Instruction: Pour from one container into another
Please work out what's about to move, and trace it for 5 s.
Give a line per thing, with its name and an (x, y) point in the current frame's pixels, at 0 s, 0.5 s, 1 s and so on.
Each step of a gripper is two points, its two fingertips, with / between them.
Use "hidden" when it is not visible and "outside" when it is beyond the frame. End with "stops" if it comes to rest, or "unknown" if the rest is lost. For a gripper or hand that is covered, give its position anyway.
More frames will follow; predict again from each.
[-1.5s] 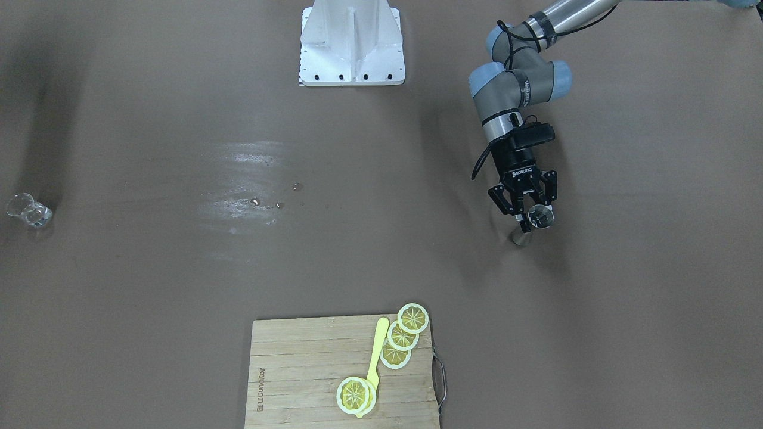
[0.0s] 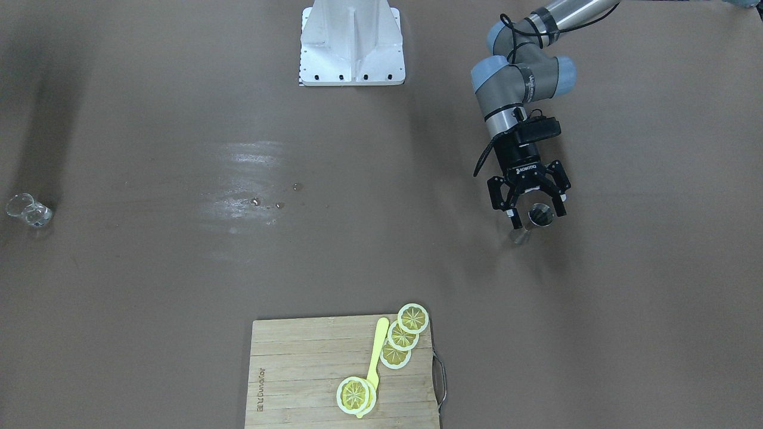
robot's left gripper: (560, 217)/(520, 229) (576, 216)/(532, 228) (579, 214)/(527, 222) (578, 231)/(517, 230) (608, 231)/(540, 222) (698, 265)/(619, 246) (757, 267)/(676, 243) outside/(735, 218) outside outside outside

